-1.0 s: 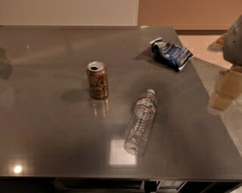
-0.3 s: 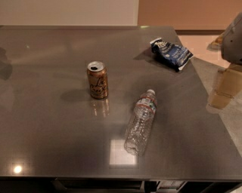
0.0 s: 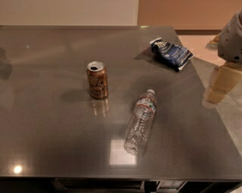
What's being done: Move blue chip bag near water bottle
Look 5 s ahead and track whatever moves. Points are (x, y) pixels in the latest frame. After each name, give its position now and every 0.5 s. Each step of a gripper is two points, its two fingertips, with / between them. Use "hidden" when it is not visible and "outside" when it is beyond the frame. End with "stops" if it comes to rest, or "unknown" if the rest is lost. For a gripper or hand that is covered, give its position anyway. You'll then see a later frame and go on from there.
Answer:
robot gripper: (208, 104)/(208, 46) (202, 95)/(204, 44) (197, 84)/(202, 40) (193, 72)/(201, 35) (188, 67)/(198, 34) (184, 65)/(195, 37) (181, 67)/(192, 42) (176, 67)/(187, 45) (171, 69)/(183, 48) (169, 71)/(180, 52) (172, 68)/(178, 57)

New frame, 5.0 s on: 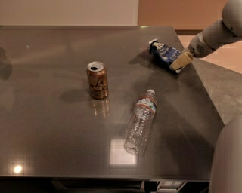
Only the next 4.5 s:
blue chip bag: (169, 56) (168, 55) (166, 54) (163, 59) (154, 69) (149, 74) (147, 77) stops
robot gripper: (172, 68)/(178, 57) (174, 65)/(178, 58) (176, 63)/(178, 60) (173, 66)/(175, 63) (166, 75)/(167, 71) (162, 82)/(163, 77) (161, 86)/(162, 80) (162, 87)/(164, 79) (161, 90)/(165, 75) (162, 98)/(170, 66)

